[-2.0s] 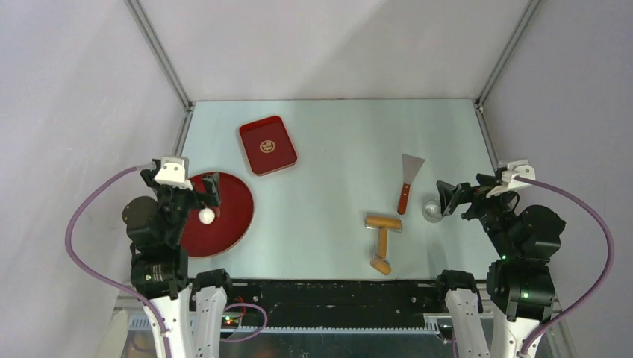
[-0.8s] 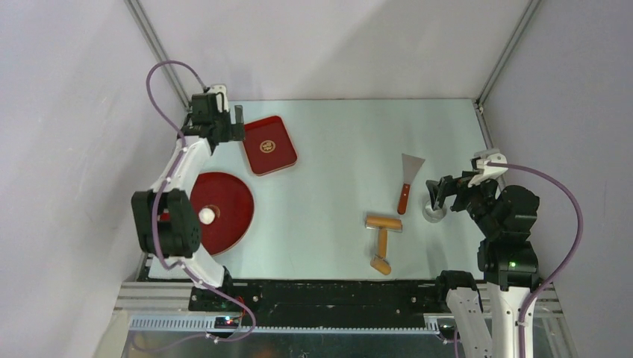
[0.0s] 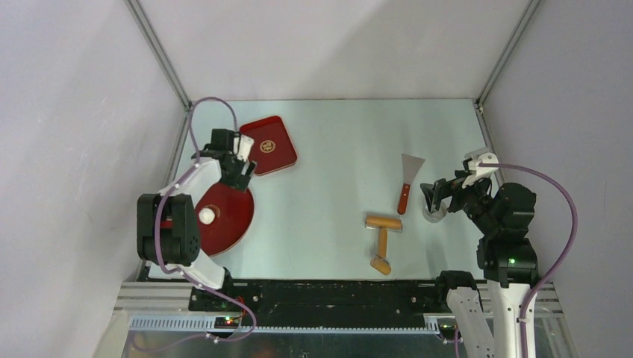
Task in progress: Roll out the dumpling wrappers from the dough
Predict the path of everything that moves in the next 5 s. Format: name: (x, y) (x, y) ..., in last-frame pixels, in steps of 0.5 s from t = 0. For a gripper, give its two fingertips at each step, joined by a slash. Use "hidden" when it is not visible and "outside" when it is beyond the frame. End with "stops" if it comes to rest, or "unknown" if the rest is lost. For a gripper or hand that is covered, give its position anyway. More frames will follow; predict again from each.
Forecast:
round red plate: (211, 214) (243, 210) (276, 206) (303, 202) (308, 199) (311, 199) (312, 200) (315, 201) (319, 204) stops
white dough ball: (207, 216) (240, 211) (274, 207) (303, 202) (309, 201) (311, 201) (313, 202) (315, 203) (319, 206) stops
left gripper: (244, 191)/(231, 185) (280, 191)/(270, 184) (316, 190)/(308, 183) (340, 183)/(334, 175) (312, 145)/(299, 137) (295, 152)/(284, 145) (283, 174)/(274, 169) (275, 188)/(267, 183) (278, 179)/(267, 171) (260, 184)/(244, 176) (252, 187)/(234, 180)
right gripper: (429, 212)/(449, 211) (431, 211)/(450, 211) (432, 211)/(451, 211) (433, 211)/(452, 211) (430, 214)/(450, 212) (428, 216)/(448, 214) (426, 217)/(446, 215) (421, 218)/(440, 214) (404, 215)/(422, 208) (386, 225)/(401, 216) (383, 223)/(397, 216)

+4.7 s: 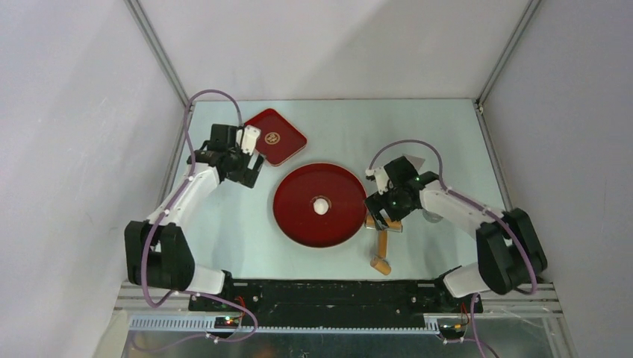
wooden double-ended roller: (383, 242) (387, 235) (392, 228) (403, 208) (403, 207) (402, 205) (400, 199) (386, 183) (374, 191) (370, 195) (369, 198)
metal scraper with wooden handle: (408, 182) (409, 181) (410, 179) (416, 171) stops
left gripper: (252, 188)/(234, 180) (252, 187)/(234, 180) (252, 186)/(234, 179) (252, 186)/(235, 179) (253, 186)/(235, 180) (253, 184)/(235, 178) (260, 174)/(243, 168) (310, 147)/(293, 142) (349, 163)/(331, 160) (352, 176)/(340, 170) (353, 178)/(344, 173)
right gripper: (380, 229)/(395, 220) (384, 221)/(398, 215) (388, 212)/(400, 210) (388, 195)/(402, 187) (401, 198)/(414, 195) (395, 204)/(410, 202) (395, 198)/(405, 194) (384, 183)/(391, 181) (372, 192)/(378, 188) (368, 196)/(374, 193) (366, 199)/(373, 195)

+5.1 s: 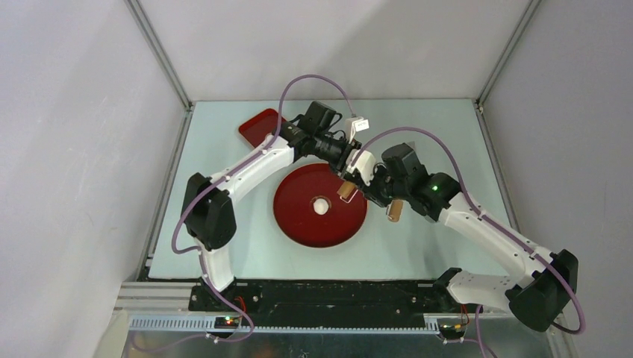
wooden double-ended roller: (369, 198) (352, 170) (338, 145) (341, 150) (344, 158) (342, 154) (349, 148) (355, 148) (361, 147) (361, 143) (360, 139)
left gripper: (353, 178)/(344, 173) (342, 160)/(337, 154) (332, 144)/(331, 137) (333, 151)/(332, 143) (335, 160)/(333, 152) (334, 157)/(332, 149) (336, 149)/(334, 142) (343, 148)/(341, 141) (347, 149)/(345, 142) (345, 147)/(343, 140) (343, 141)/(341, 135)
right gripper: (366, 199)/(373, 195) (373, 178)/(387, 186) (380, 155)/(398, 170) (371, 149)/(380, 157) (361, 156)/(366, 168) (359, 154)/(357, 176) (366, 151)/(363, 165) (372, 149)/(369, 162) (375, 146)/(375, 158) (375, 141)/(374, 152) (370, 140)/(367, 150)

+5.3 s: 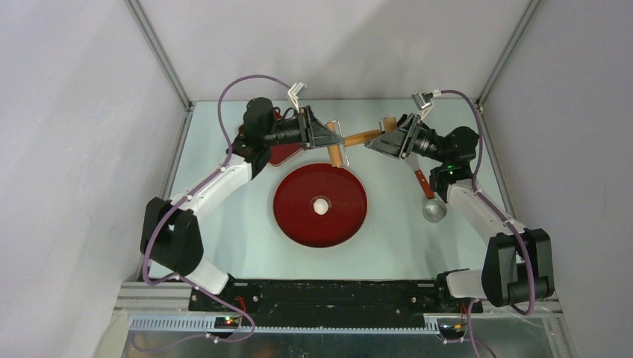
wooden double-ended roller: (360, 139) (360, 141) (361, 142) (366, 145) (367, 147) (366, 149) (359, 153) (330, 164) (324, 177) (319, 185) (319, 186)
left gripper: (343, 142)/(341, 136) (345, 145)/(343, 139) (347, 148)/(345, 142) (353, 159)/(349, 152) (354, 165)/(350, 158) (354, 166)/(350, 159) (323, 139)/(322, 132) (285, 159)/(285, 150) (282, 179)/(273, 175) (281, 188)/(273, 184) (280, 187)/(275, 184)
right gripper: (368, 138)/(365, 146) (364, 138)/(364, 145) (362, 137)/(364, 144) (367, 139)/(370, 147) (370, 143)/(374, 151) (369, 144)/(373, 152) (362, 147)/(366, 155) (329, 163)/(337, 167) (321, 174)/(328, 177) (316, 179)/(324, 182) (315, 181)/(324, 184)

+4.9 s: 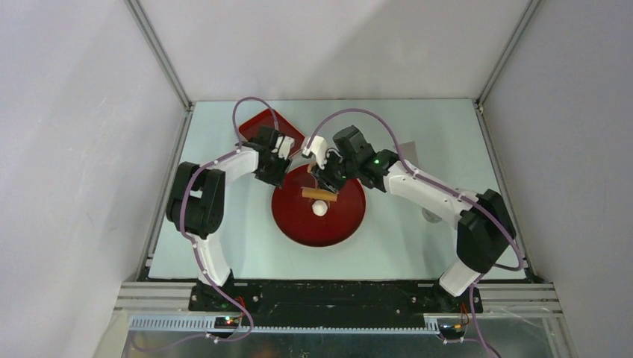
white dough ball: (319, 208) (321, 204) (321, 201) (312, 199) (309, 201) (308, 203) (309, 193) (310, 183) stops
wooden double-ended roller: (318, 184) (321, 192) (323, 199) (319, 186) (315, 181) (311, 188) (314, 191) (313, 175) (318, 163) (315, 154) (312, 156)
right gripper: (315, 178)/(323, 181) (315, 187)/(324, 190) (316, 194)/(325, 197) (315, 181)/(324, 184) (312, 175)/(320, 178) (307, 181)/(315, 184) (309, 184)/(317, 187) (310, 170)/(318, 173) (314, 159)/(322, 162) (311, 150)/(319, 153) (308, 153)/(316, 155)

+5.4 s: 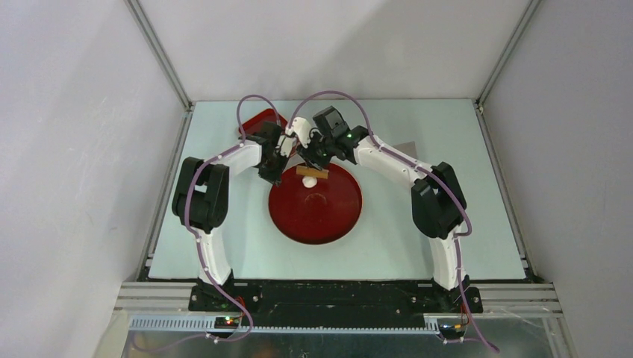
white dough ball: (310, 181) (309, 183) (309, 184) (309, 188) (310, 195) (311, 205) stops
wooden double-ended roller: (312, 160) (311, 164) (311, 165) (310, 174) (312, 182) (320, 189) (314, 194) (310, 192) (307, 178) (313, 180) (316, 181)
right gripper: (307, 158)/(315, 160) (306, 161)/(315, 163) (306, 162)/(315, 164) (306, 169)/(315, 171) (308, 175)/(317, 178) (316, 179)/(325, 182) (309, 184)/(318, 187) (305, 182)/(314, 184) (303, 169)/(312, 171) (307, 174)/(316, 176) (311, 174)/(319, 177)

